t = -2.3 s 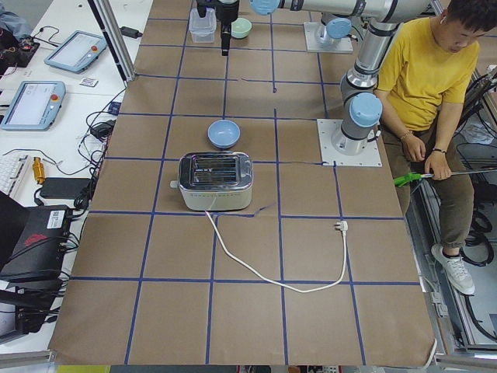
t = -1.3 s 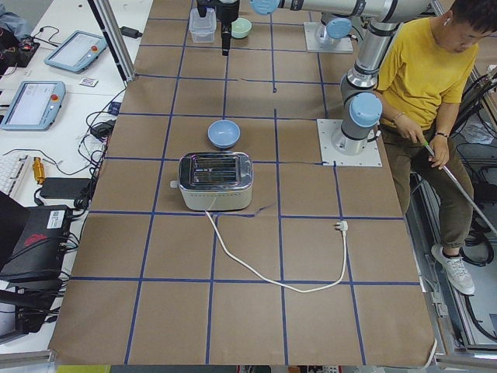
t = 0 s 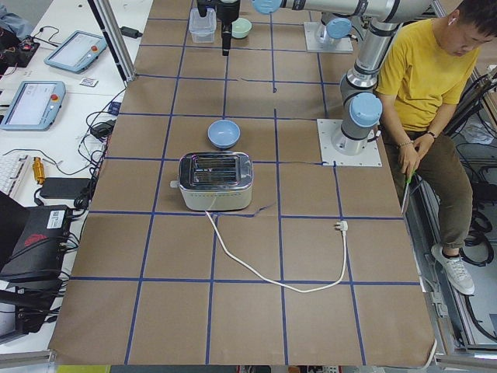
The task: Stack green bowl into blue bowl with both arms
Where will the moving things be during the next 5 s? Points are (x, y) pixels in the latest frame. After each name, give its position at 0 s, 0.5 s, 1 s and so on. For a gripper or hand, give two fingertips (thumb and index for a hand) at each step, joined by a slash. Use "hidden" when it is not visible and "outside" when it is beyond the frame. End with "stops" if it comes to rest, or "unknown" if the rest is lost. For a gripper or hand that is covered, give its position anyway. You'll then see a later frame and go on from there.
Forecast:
blue bowl: (224, 134) (224, 134) (224, 134) (224, 134) (224, 134) (224, 134) (224, 134) (223, 133) (221, 117) (220, 100) (221, 79)
hand on the left: (414, 168)/(408, 176) (424, 150)/(422, 158) (434, 133)/(436, 139) (443, 117)/(448, 123) (444, 117)/(451, 121) (445, 116)/(454, 119) (446, 116)/(456, 118) (446, 117)/(457, 119) (446, 118)/(457, 120) (446, 118)/(457, 120) outside
hand on the right: (415, 148)/(415, 162) (424, 134)/(424, 146) (432, 121)/(433, 130) (440, 110)/(440, 117) (438, 110)/(439, 117) (436, 110)/(439, 117) (434, 110)/(438, 117) (432, 110)/(437, 117) (430, 112)/(436, 118) (429, 115)/(435, 121) (429, 123)/(434, 128)
robot's left gripper: (227, 57)/(226, 41) (227, 57)/(227, 42) (227, 56)/(227, 41) (228, 57)/(227, 42) (224, 75)/(226, 59) (223, 129)/(224, 113) (220, 149)/(223, 133) (221, 155)/(223, 144) (221, 144)/(221, 143) (222, 110)/(222, 109) (227, 87)/(227, 87)
robot's right gripper: outside outside outside outside outside outside outside (233, 19)/(235, 8) (235, 27)/(236, 17) (235, 35)/(237, 25) (235, 39)/(237, 29)

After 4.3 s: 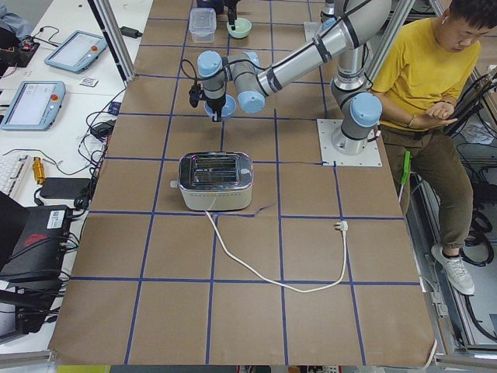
blue bowl: (220, 106) (221, 86) (221, 72) (218, 73) stops
green bowl: (239, 28) (239, 28) (239, 27) (236, 24) (232, 20) (226, 19) (221, 23) (219, 39) (218, 53) (218, 63) (218, 69)
hand on the left: (446, 118)/(457, 120) outside outside outside outside outside outside outside (434, 147)/(430, 155) (431, 134)/(429, 143) (429, 132)/(428, 141)
hand on the right: (429, 113)/(436, 118) (429, 120)/(434, 125) (430, 132)/(434, 137) (433, 153)/(437, 159) (427, 164)/(431, 172) (427, 161)/(431, 168) (428, 158)/(432, 165) (436, 159)/(438, 167) (440, 155)/(443, 164) (439, 148)/(443, 157) (438, 147)/(442, 157)
robot's left gripper: (220, 124)/(220, 123) (227, 92)/(227, 91) (223, 84)/(223, 83) (222, 84)/(221, 84) (217, 82)/(216, 78) (212, 81)/(211, 65) (218, 72)/(218, 57) (222, 68)/(222, 52) stops
robot's right gripper: (235, 32)/(237, 23) (235, 38)/(237, 28) (236, 40)/(237, 33) (235, 36)/(235, 35) (231, 30)/(231, 29) (224, 23)/(225, 23) (219, 32)/(219, 31) (211, 48)/(211, 48) (207, 63)/(208, 62) (212, 73)/(212, 73) (212, 79)/(215, 76)

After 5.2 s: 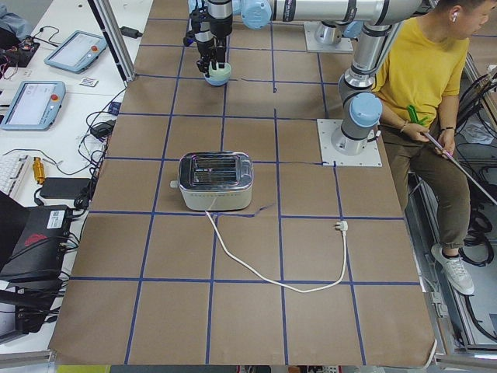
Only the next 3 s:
hand on the left: (428, 131)/(427, 141) (428, 131)/(427, 140) (429, 131)/(428, 139) (428, 128)/(426, 137) (424, 119)/(420, 129) (422, 116)/(418, 126) (420, 114)/(419, 124)
robot's right gripper: (209, 79)/(215, 72) (201, 57)/(212, 47) (207, 20)/(213, 9) outside outside outside outside

